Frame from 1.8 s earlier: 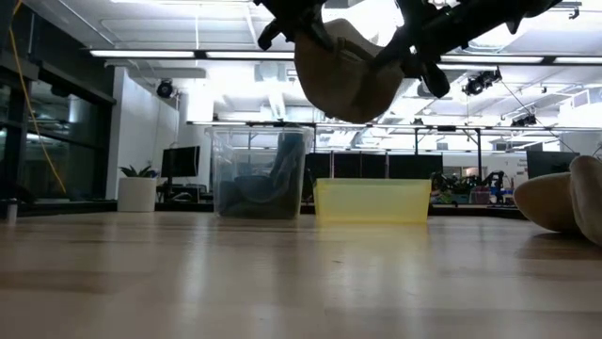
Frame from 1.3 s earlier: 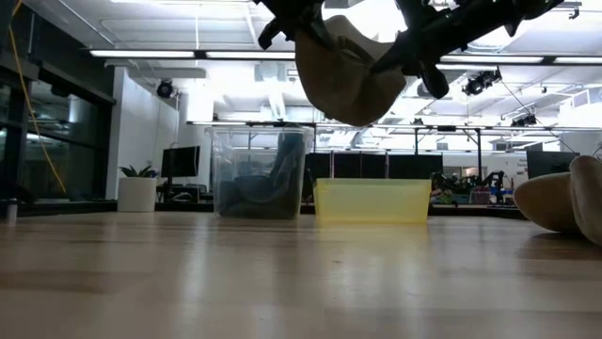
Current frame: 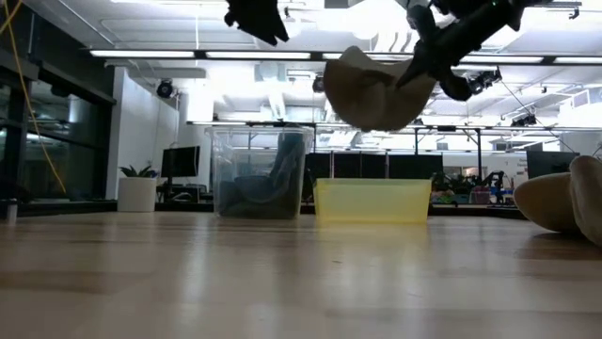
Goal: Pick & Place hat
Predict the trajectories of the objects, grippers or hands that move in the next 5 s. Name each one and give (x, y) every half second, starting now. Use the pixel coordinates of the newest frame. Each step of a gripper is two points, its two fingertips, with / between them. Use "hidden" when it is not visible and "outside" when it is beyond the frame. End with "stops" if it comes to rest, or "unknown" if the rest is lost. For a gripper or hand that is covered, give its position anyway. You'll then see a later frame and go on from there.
beige cap: (378, 90) (373, 117) (368, 158) (367, 177) (372, 183) (377, 190) stops
robot's left gripper: (275, 44)/(286, 42) (274, 54)/(278, 47) (271, 54)/(273, 46) (271, 54)/(273, 46) (271, 54)/(273, 46) (271, 55)/(272, 47) (270, 56)/(272, 48) (269, 57)/(271, 49) (270, 56)/(273, 46) (293, 48)/(296, 36) (325, 48)/(330, 30)
robot's right gripper: (396, 89)/(396, 89) (388, 112)/(388, 113) (375, 144)/(376, 145) (380, 172)/(381, 173) (377, 174)/(386, 180) (376, 167)/(390, 176) (391, 147)/(404, 156) (396, 120)/(408, 130) (414, 98)/(422, 110) (469, 95)/(474, 105) (552, 101)/(566, 112)

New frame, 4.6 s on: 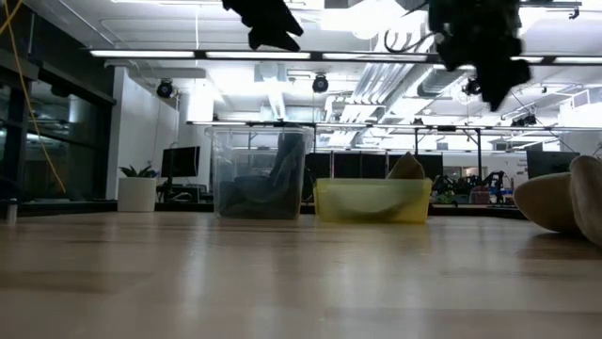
beige cap: (579, 202) (579, 202) (579, 202) (579, 202) (579, 202) (580, 202) (581, 202) (580, 202) (574, 207) (575, 213) (576, 218)
robot's left gripper: (298, 48)/(301, 35) (331, 46)/(338, 28) (352, 55)/(363, 34) (353, 52)/(362, 31) (350, 54)/(355, 32) (345, 57)/(349, 35) (344, 57)/(349, 35) (342, 59)/(346, 37) (342, 60)/(347, 37) (342, 61)/(347, 40) (315, 10)/outside
robot's right gripper: (485, 100)/(492, 110) (568, 102)/(585, 113) outside outside outside outside outside outside outside outside outside

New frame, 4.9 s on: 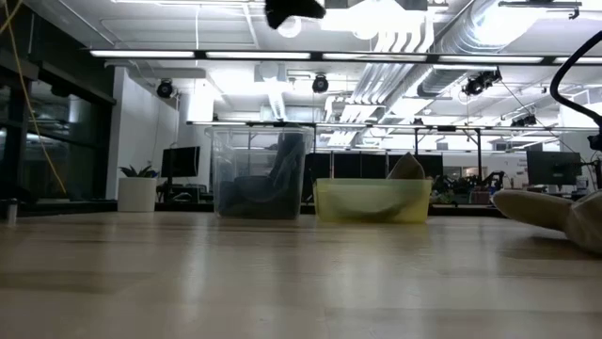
beige cap: (576, 218) (576, 218) (576, 218) (576, 218) (576, 218) (572, 218) (561, 214) (547, 202) (533, 188) (516, 165) (485, 105)
robot's left gripper: (325, 12)/outside (252, 25)/outside (186, 57)/(177, 28) (153, 71)/(137, 43) (149, 88)/(133, 60) (150, 89)/(133, 65) (153, 91)/(137, 71) (156, 95)/(142, 78) stops
robot's right gripper: outside outside outside outside outside outside outside outside outside (562, 141)/(563, 143) (525, 65)/(526, 66)

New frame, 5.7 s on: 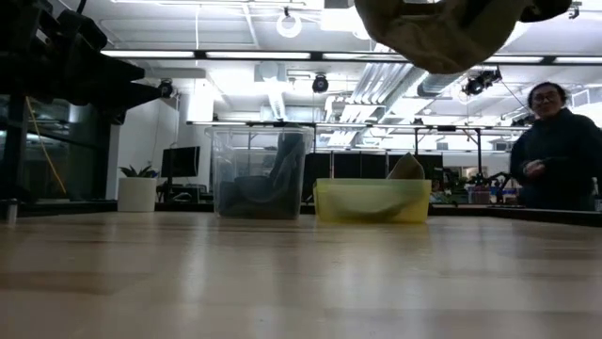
beige cap: (442, 21) (407, 30) (398, 62) (389, 106) (379, 142) (376, 163) (374, 168) (371, 166) (369, 171) (368, 183) (368, 184)
robot's right gripper: (468, 25)/(469, 26) (432, 34)/(432, 35) (421, 56)/(421, 57) (408, 104)/(409, 105) (406, 141)/(407, 141) (396, 159)/(397, 160) (394, 141)/(395, 142) (396, 138)/(396, 139) (391, 174)/(392, 174) (391, 179)/(396, 181) (388, 177)/(399, 183)

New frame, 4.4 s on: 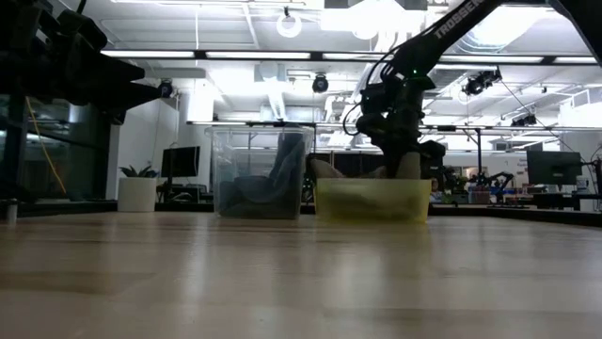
robot's right gripper: (391, 180)/(396, 182) (388, 177)/(398, 182) (396, 163)/(408, 169) (407, 117)/(414, 125) (412, 54)/(413, 61) (435, 43)/(435, 43) (458, 35)/(458, 35) (469, 27)/(469, 27) (468, 40)/(468, 40) (458, 61)/(458, 61) (456, 65)/(456, 65)

